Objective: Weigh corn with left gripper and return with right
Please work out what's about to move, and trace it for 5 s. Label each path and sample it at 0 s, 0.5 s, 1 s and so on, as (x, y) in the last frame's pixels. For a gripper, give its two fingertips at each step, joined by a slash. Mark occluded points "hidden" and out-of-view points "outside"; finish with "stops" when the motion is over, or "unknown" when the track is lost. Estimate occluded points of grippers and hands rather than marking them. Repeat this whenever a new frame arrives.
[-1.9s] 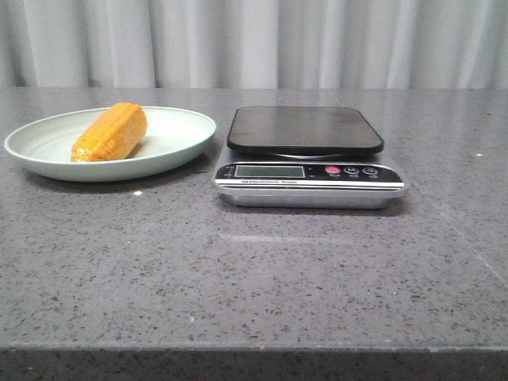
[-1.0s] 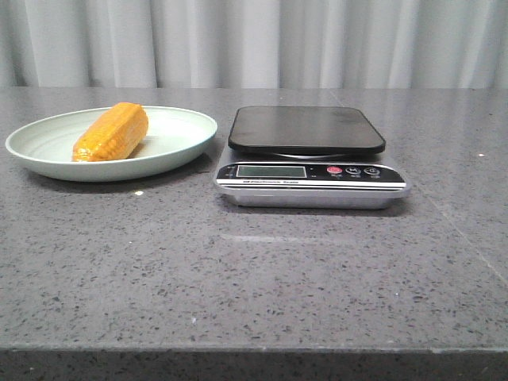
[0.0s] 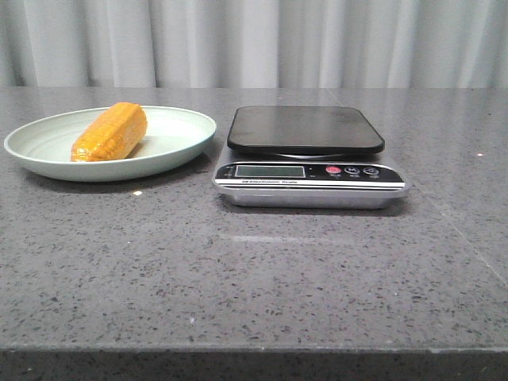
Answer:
orange corn cob: (110, 133) (110, 133) (110, 133) (109, 134) (137, 108) (224, 78) (288, 102) (292, 107) stops
left gripper: outside outside (56, 73)/(129, 71) (66, 113)/(135, 111) (108, 120)/(169, 124) (200, 82)/(256, 92) (266, 115)/(322, 119) (259, 121)/(330, 122) outside outside outside

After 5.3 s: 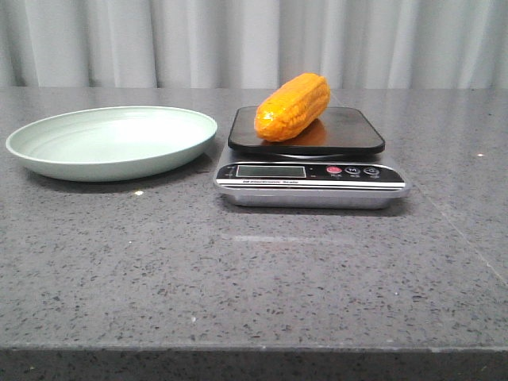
orange corn cob: (292, 107) (292, 107) (292, 107) (292, 107) (292, 107) (292, 107) (292, 107) (288, 106) (285, 104) (283, 104) (183, 83)
right gripper: outside outside outside outside outside outside (270, 36)/(338, 43) (254, 90)/(319, 93) (253, 107)/(317, 109) (252, 110)/(314, 110) (151, 87)/(216, 90)

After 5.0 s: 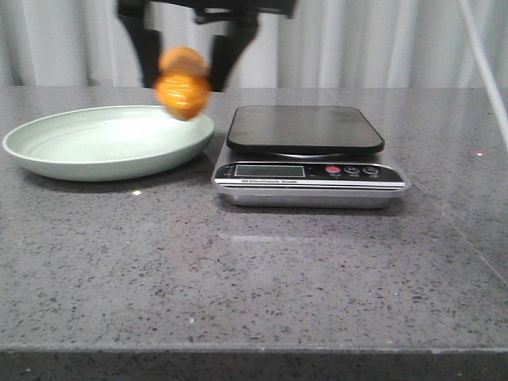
orange corn cob: (183, 83) (132, 120) (129, 130) stops
right gripper: (151, 87)/(216, 90) (98, 114)/(168, 122) (111, 77)/(188, 85) (139, 21)/(216, 28) outside outside outside outside outside outside outside

